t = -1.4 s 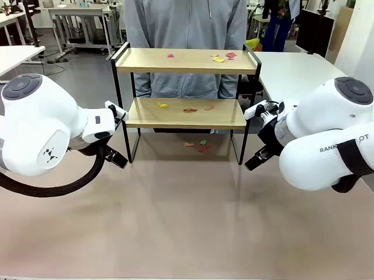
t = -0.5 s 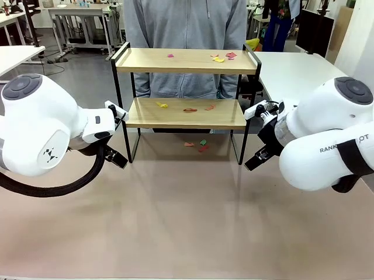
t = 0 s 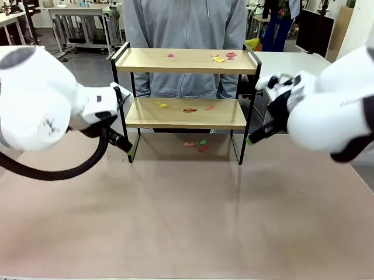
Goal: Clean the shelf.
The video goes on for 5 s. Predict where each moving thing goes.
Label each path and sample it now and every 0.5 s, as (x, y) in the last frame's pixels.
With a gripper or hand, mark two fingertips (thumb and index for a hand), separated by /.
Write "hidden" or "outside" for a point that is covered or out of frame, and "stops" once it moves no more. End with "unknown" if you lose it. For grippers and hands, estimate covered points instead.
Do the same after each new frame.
robot's left gripper: (129, 154)/(110, 141) (102, 132)/(97, 120) (72, 134)/(83, 122) (73, 133)/(83, 120) (68, 130)/(79, 119) (42, 115)/(61, 105) (59, 119)/(71, 106) (64, 116)/(73, 101) (61, 111)/(69, 97) (49, 105)/(59, 92) (49, 105)/(59, 92)
robot's right gripper: (268, 133)/(247, 142) (294, 108)/(282, 119) (302, 113)/(304, 128) (303, 114)/(305, 129) (306, 115)/(309, 129) (321, 102)/(328, 111) (321, 100)/(330, 109) (321, 100)/(329, 110) (319, 100)/(326, 110) (318, 94)/(324, 104) (318, 95)/(324, 104)

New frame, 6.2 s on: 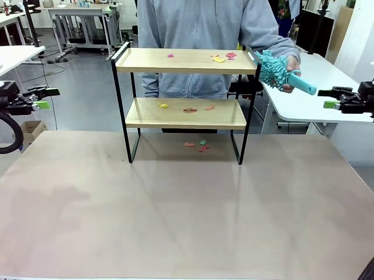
turquoise microfiber duster: (280, 72) (283, 68) (285, 64) stops
human hand on the right: (288, 71)/(283, 90) (291, 67)/(285, 86) (293, 63)/(287, 83) (295, 60)/(288, 80) (296, 60)/(288, 81) (296, 60)/(289, 81) (297, 59)/(290, 80) (295, 60)/(286, 82) (295, 61)/(287, 82) (296, 61)/(287, 83) (298, 59)/(287, 83)
robot's right gripper: (318, 95)/(324, 104) (318, 95)/(324, 104) (337, 78)/(342, 84) (358, 42)/(355, 44) (340, 40)/(325, 43) (343, 40)/(327, 44) (334, 42)/(316, 46) (322, 62)/(299, 66) (323, 74)/(299, 79) (308, 82)/(304, 82) (312, 81)/(304, 82)

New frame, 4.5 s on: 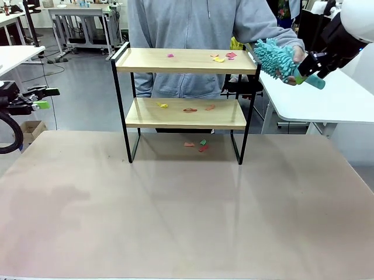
turquoise microfiber duster: (287, 63) (287, 63) (287, 63) (288, 64) (290, 67) (299, 76) (307, 103) (314, 142) (310, 176) (301, 187) (300, 187)
human hand on the right: (296, 61)/(287, 83) (298, 59)/(287, 83) (293, 68)/(284, 90) (263, 112)/(270, 116) outside outside outside outside outside outside outside
robot's right gripper: (308, 82)/(304, 82) (312, 81)/(304, 82) (315, 81)/(311, 81) (315, 81)/(311, 82) (315, 82)/(311, 82) (320, 84)/(316, 85) outside outside outside (372, 164)/outside (371, 164)/outside

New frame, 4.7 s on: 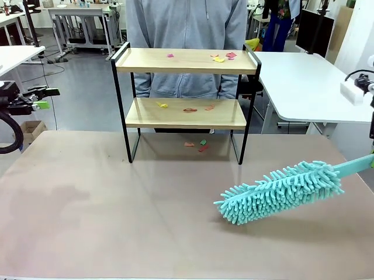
turquoise microfiber duster: (300, 187) (300, 187) (300, 187) (300, 187) (266, 176) (231, 165) (205, 159) (193, 160) (180, 160) (178, 157) (176, 155)
robot's right gripper: (372, 164)/outside (372, 164)/outside (372, 164)/outside (372, 164)/outside (352, 162)/(354, 166) (283, 158)/(281, 161) (259, 166)/(256, 168) (256, 164)/(253, 166) (214, 179)/(210, 181) (193, 181)/(189, 182) (188, 179)/(184, 179)

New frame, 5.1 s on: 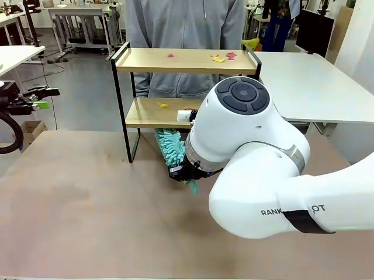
turquoise microfiber duster: (175, 155) (169, 154) (164, 153) (159, 153) (154, 153) (152, 153) (152, 153) (152, 152) (153, 152) (166, 149) (185, 147)
robot's right gripper: (189, 180)/(185, 180) (180, 178)/(175, 178) (167, 177)/(162, 177) (160, 180)/(156, 179) (144, 174)/(140, 174) (139, 172)/(135, 171) (143, 173)/(139, 173) (144, 176)/(140, 175) (143, 177)/(139, 176) (159, 171)/(155, 170) (178, 171)/(174, 170)

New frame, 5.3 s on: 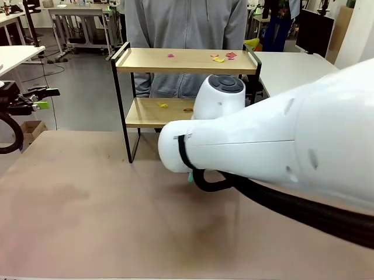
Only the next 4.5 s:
turquoise microfiber duster: (199, 146) (218, 145) (227, 145) (231, 144) (230, 144) (236, 153) (243, 164) (262, 192) (267, 197) (267, 197)
robot's right gripper: (192, 172)/(188, 171) (219, 172)/(215, 171) (238, 168)/(234, 167) (240, 168)/(236, 167) (243, 159)/(239, 158) (267, 164)/(263, 164) (293, 171)/(290, 172) (329, 189)/(329, 192) (338, 193)/(338, 195) (338, 193)/(338, 195)

